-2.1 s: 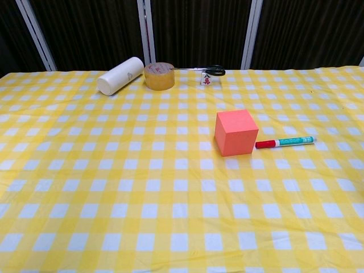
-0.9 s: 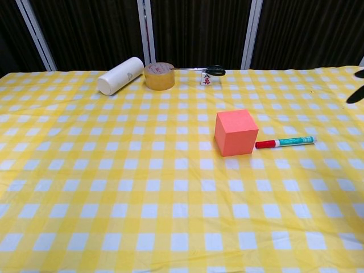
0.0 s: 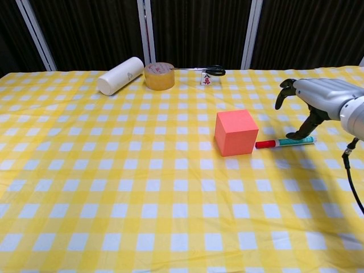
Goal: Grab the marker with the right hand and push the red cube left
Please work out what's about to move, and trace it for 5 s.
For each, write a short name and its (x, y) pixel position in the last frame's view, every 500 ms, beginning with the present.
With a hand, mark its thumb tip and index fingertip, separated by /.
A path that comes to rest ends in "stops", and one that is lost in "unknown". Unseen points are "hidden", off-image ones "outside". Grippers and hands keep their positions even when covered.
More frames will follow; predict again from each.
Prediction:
red cube: (236, 133) (236, 133) (236, 133) (236, 133) (236, 133) (236, 133) (236, 133) (236, 133) (233, 133) (209, 135) (209, 136)
teal marker with red cap: (286, 142) (286, 142) (286, 142) (286, 142) (286, 140) (284, 131) (290, 113) (296, 118) (286, 126) (258, 131) (274, 132)
right robot hand: (287, 135)/(277, 109) (287, 139)/(279, 118) (285, 142)/(279, 122) (285, 146)/(282, 131) (283, 145)/(284, 136) (282, 137)/(282, 129) (288, 118)/(289, 110) (294, 123)/(295, 115) (284, 131)/(284, 123) (256, 136)/(257, 128) (272, 137)/(273, 129)

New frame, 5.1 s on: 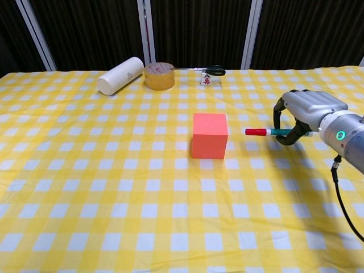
red cube: (209, 136) (205, 136) (175, 136) (175, 138) (175, 138) (156, 138) (131, 139) (126, 139) stops
teal marker with red cap: (279, 132) (254, 136) (224, 135) (246, 134) (241, 135) (203, 140) (175, 144) (179, 141) (223, 124) (287, 120) (296, 134)
right robot hand: (277, 138)/(278, 130) (250, 141)/(251, 133) (223, 141)/(224, 133) (245, 139)/(246, 131) (241, 140)/(242, 133) (203, 145)/(205, 137) (176, 150)/(178, 141) (180, 146)/(182, 138) (223, 130)/(224, 122) (284, 126)/(285, 117) (300, 136)/(296, 120)

